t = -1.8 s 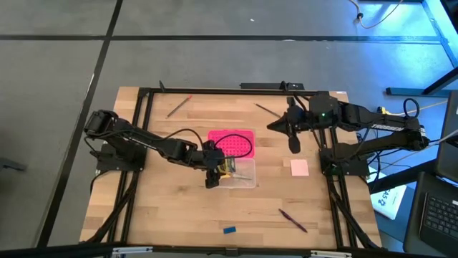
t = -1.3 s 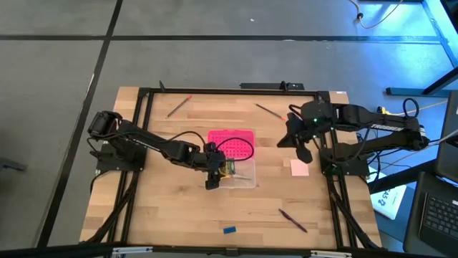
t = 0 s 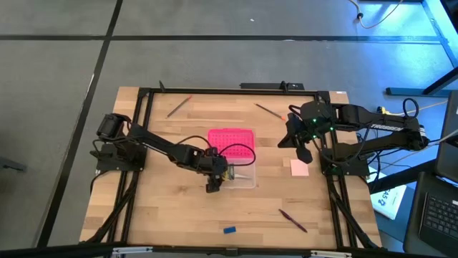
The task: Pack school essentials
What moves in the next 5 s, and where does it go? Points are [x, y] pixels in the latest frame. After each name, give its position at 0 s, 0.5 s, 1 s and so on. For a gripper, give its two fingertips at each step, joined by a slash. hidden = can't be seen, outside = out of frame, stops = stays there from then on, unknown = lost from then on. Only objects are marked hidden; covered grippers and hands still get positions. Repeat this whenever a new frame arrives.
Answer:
robot's left gripper: [223, 167]/[224, 180] [223, 167]/[223, 181] [222, 165]/[224, 183] [223, 163]/[225, 181] [216, 183]/[214, 203] [219, 202]/[217, 222] [216, 200]/[217, 219] [214, 199]/[215, 218] [206, 186]/[208, 207] [203, 187]/[204, 208] [203, 188]/[204, 209]
robot's right gripper: [278, 148]/[278, 147] [278, 148]/[278, 147] [278, 148]/[278, 147] [278, 147]/[278, 146] [278, 147]/[278, 146] [278, 147]/[278, 146] [272, 145]/[272, 144] [261, 158]/[261, 157] [260, 183]/[260, 183] [247, 203]/[247, 203] [246, 209]/[243, 203]

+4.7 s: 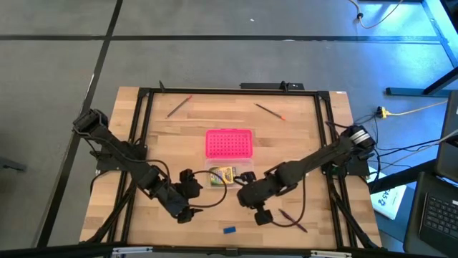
robot's left gripper: [203, 189]/[203, 210] [203, 188]/[204, 209] [199, 195]/[197, 217] [198, 196]/[196, 218] stops
robot's right gripper: [244, 206]/[244, 205] [244, 215]/[241, 207] [234, 230]/[230, 222] [232, 232]/[228, 224] [233, 234]/[229, 226] [233, 234]/[230, 227] [234, 235]/[231, 227] [234, 231]/[232, 225] [233, 229]/[233, 226] [233, 229]/[232, 226] [230, 224]/[229, 220]

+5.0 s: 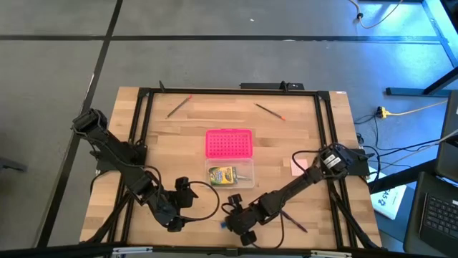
blue eraser: [226, 224] [217, 208] hidden hidden hidden hidden hidden hidden hidden [216, 165] [216, 165]
robot's left gripper: [198, 198]/[195, 220] [194, 203]/[190, 225] [191, 204]/[187, 226] [192, 190]/[192, 212] [191, 188]/[192, 210] [192, 187]/[193, 209] [192, 187]/[193, 209] [192, 187]/[193, 209] [191, 187]/[193, 209] [192, 187]/[193, 209] [197, 193]/[197, 215]
robot's right gripper: [230, 224]/[229, 220] [221, 208]/[220, 205] [214, 181]/[214, 177] [218, 167]/[218, 164] [218, 167]/[218, 164] [218, 166]/[218, 163] [218, 167]/[218, 163] [218, 168]/[218, 161] [221, 170]/[222, 162] [238, 177]/[239, 169] [258, 200]/[260, 191]

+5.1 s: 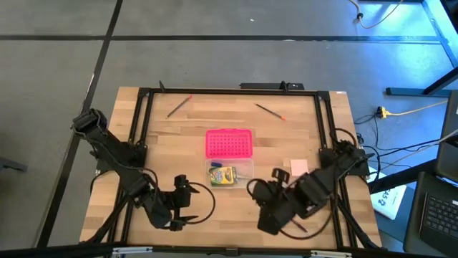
dark purple pen: [293, 220] hidden hidden hidden hidden hidden hidden hidden hidden hidden [240, 168]
robot's left gripper: [199, 193]/[198, 216] [209, 196]/[206, 218] [213, 198]/[209, 221] [215, 197]/[210, 220] [217, 194]/[212, 217] [217, 195]/[213, 217] [217, 195]/[212, 217] [217, 195]/[212, 217] [216, 195]/[211, 217] [213, 198]/[208, 220] [207, 176]/[206, 198]
robot's right gripper: [260, 205]/[263, 196] [284, 215]/[290, 209] [289, 223]/[295, 217] [293, 231]/[298, 225] [299, 231]/[303, 224] [299, 230]/[303, 224] [300, 229]/[303, 224] [301, 227]/[302, 226] [290, 227]/[291, 225] [275, 205]/[276, 203] [253, 178]/[253, 176]

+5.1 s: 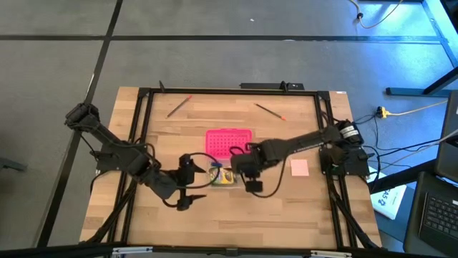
dark purple pen: [240, 168] [232, 164] [228, 165] stops
robot's left gripper: [206, 173]/[207, 195] [207, 166]/[209, 187] [207, 166]/[210, 187] [207, 166]/[210, 187] [207, 166]/[210, 187] [207, 166]/[210, 187] [204, 155]/[209, 175] [195, 134]/[204, 149] [187, 123]/[198, 136] [185, 117]/[197, 129] [181, 110]/[195, 120]
robot's right gripper: [247, 173]/[247, 171] [240, 165]/[240, 163] [238, 164]/[238, 162] [238, 166]/[237, 163] [237, 166]/[237, 163] [237, 166]/[237, 164] [238, 166]/[238, 165] [243, 145]/[243, 144] [256, 114]/[257, 113] [260, 104]/[260, 103] [267, 101]/[267, 100]

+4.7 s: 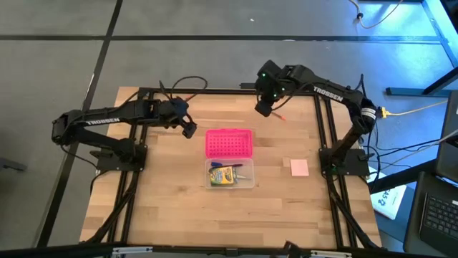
dark pencil with orange eraser cap: [270, 112] [270, 112] [270, 112] [270, 112] [270, 112] [270, 111] [270, 111] [270, 111] [265, 115] [261, 122] [255, 120]
robot's right gripper: [262, 102]/[262, 102] [268, 99]/[269, 97] [274, 105]/[277, 101] [282, 118]/[286, 114] [282, 121]/[285, 117] [284, 121]/[287, 117] [285, 120]/[285, 119] [284, 121]/[285, 120] [281, 122]/[281, 121] [276, 128]/[276, 128] [270, 123]/[270, 122]

